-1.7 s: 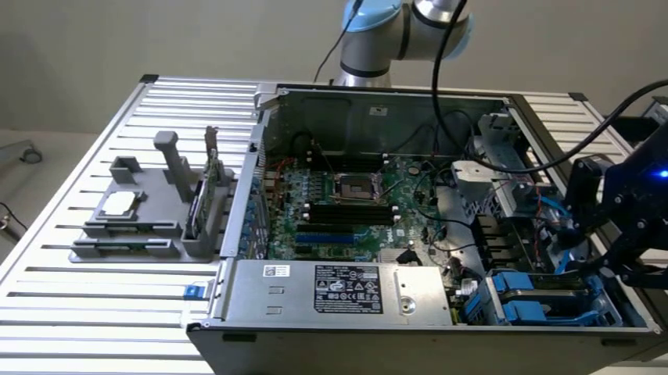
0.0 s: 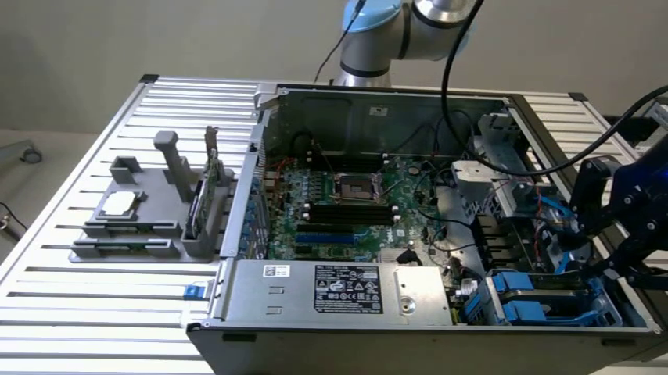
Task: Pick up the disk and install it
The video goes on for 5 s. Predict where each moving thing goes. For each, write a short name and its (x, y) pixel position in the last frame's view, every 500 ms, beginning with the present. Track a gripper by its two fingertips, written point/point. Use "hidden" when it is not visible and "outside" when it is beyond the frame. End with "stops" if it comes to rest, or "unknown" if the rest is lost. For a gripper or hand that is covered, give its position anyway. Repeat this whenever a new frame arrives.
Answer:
gripper: (588, 274)/(570, 250) (591, 275)/(573, 251) (589, 277)/(572, 252) (587, 277)/(570, 252) (586, 276)/(570, 253) (582, 271)/(574, 259) (578, 270)/(572, 260) (573, 268)/(570, 262) (568, 268)/(564, 262) stops

